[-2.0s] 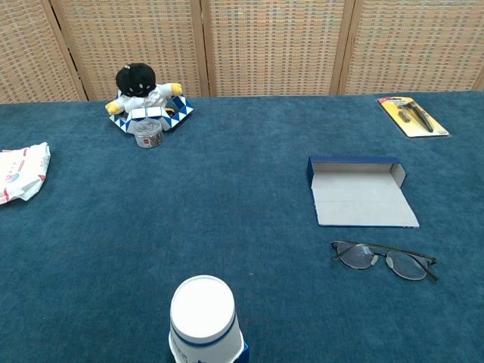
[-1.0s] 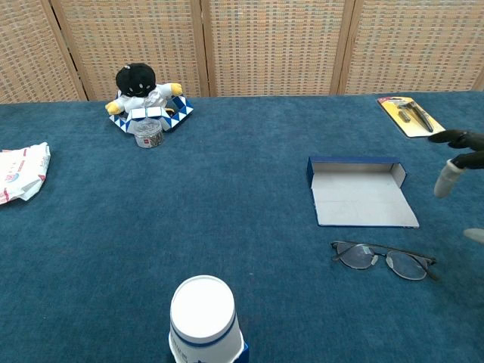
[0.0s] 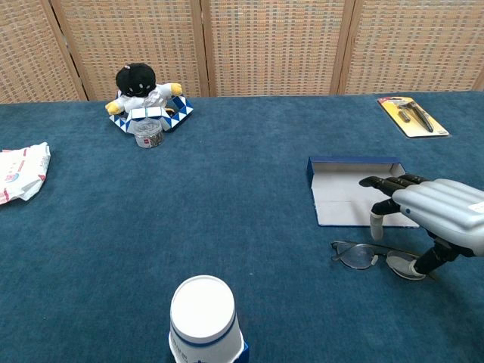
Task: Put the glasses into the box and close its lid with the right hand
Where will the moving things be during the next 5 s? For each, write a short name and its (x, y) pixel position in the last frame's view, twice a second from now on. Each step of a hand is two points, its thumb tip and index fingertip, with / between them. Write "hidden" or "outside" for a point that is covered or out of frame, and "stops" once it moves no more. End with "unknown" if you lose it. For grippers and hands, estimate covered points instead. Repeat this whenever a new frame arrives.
dark-framed glasses: (384, 260) (386, 262) (388, 260) (385, 246) (371, 194) (365, 184) (363, 181) stops
right robot hand: (389, 260)/(377, 238) (385, 260)/(381, 246) (383, 253)/(387, 247) (380, 239)/(385, 234) (367, 188)/(373, 181) (370, 182)/(367, 174) (368, 181)/(364, 171) (366, 185)/(358, 155) (367, 181)/(349, 144) (364, 194)/(340, 158) (354, 221)/(338, 195)

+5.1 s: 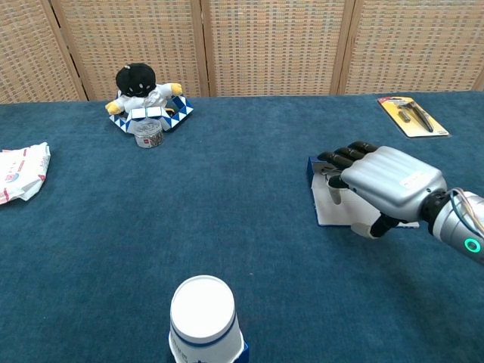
dark-framed glasses: (361, 181) (361, 181) (361, 181) (362, 176) (362, 168) (362, 166) (364, 168) (370, 184) (383, 210) (387, 217) (385, 208)
blue glasses box: (361, 192) (361, 192) (361, 192) (361, 185) (359, 171) (358, 166) (360, 167) (369, 183) (384, 210) (389, 217) (386, 208)
right robot hand: (352, 226)/(337, 203) (357, 225)/(342, 203) (357, 231)/(342, 211) (355, 219)/(352, 208) (353, 199)/(353, 190) (355, 185)/(356, 177) (359, 186)/(360, 178) (377, 193)/(377, 183) (401, 213)/(399, 201) (406, 219)/(402, 207) (399, 213)/(395, 201)

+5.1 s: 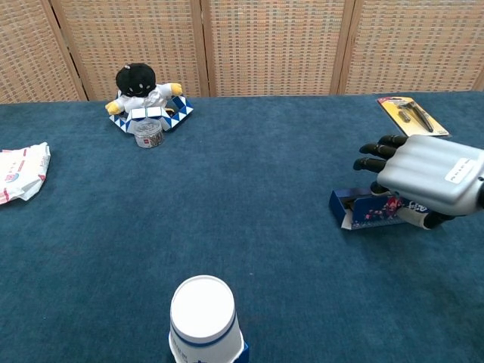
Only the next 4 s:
blue glasses box: (386, 207) (386, 195) (386, 191) (384, 191) (384, 191) (384, 191) (387, 193) (393, 197) (393, 197)
right robot hand: (398, 212)/(394, 200) (392, 188)/(389, 176) (390, 183)/(379, 170) (387, 179)/(357, 158) (395, 187)/(348, 150) (409, 217)/(348, 167) (396, 216)/(355, 177) (407, 208)/(375, 164) (449, 188)/(399, 113)

